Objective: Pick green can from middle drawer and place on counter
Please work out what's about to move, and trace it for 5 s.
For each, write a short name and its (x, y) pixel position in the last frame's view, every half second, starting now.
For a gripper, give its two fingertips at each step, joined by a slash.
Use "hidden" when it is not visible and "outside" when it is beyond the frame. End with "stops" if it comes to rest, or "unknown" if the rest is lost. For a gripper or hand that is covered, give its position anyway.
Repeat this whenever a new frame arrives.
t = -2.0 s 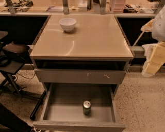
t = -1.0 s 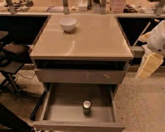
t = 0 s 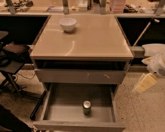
robot gripper: (135, 92)/(142, 61) (131, 95)/(139, 65) (119, 103)/(129, 77) (98, 100)/(112, 79) (90, 97)/(104, 79) (88, 93)/(103, 77) (85, 84)/(101, 73) (84, 89)/(101, 77) (79, 104)/(100, 90) (78, 109)/(100, 96) (76, 108)/(98, 93)

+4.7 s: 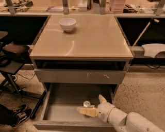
green can: (87, 108) (87, 108) (87, 108) (87, 108) (87, 108) (86, 108) (86, 108) (86, 108) (86, 108) (85, 102) (85, 97)
robot gripper: (78, 109)/(100, 95) (74, 108)/(97, 92) (73, 109)/(95, 93) (73, 112)/(94, 95) (72, 115)/(92, 97) (73, 113)/(92, 97) (73, 112)/(93, 96) (74, 111)/(92, 96) (75, 109)/(90, 97) (76, 102)/(89, 92) (77, 95)/(88, 87)

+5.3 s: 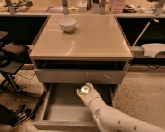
green can: (85, 94) (87, 87) (90, 80) (92, 63) (93, 26) (103, 19) (113, 13) (113, 17) (104, 22) (95, 27) (92, 29)
robot gripper: (78, 90)/(87, 84) (80, 83)/(90, 76) (81, 76)/(93, 68) (83, 59)/(95, 49) (84, 22)/(98, 8) (93, 15)/(107, 5) (102, 8)/(115, 3) (103, 11)/(116, 7) (95, 15)/(108, 12) (87, 20)/(99, 16) (84, 22)/(96, 18)

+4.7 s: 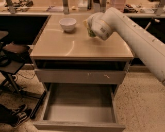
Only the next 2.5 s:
green can: (92, 28) (92, 29) (92, 31) (93, 31) stops
robot gripper: (84, 21)/(95, 18) (85, 22)/(96, 19) (85, 23)/(96, 20) (85, 24)/(97, 21) (86, 24)/(97, 21) (80, 27)/(100, 20)

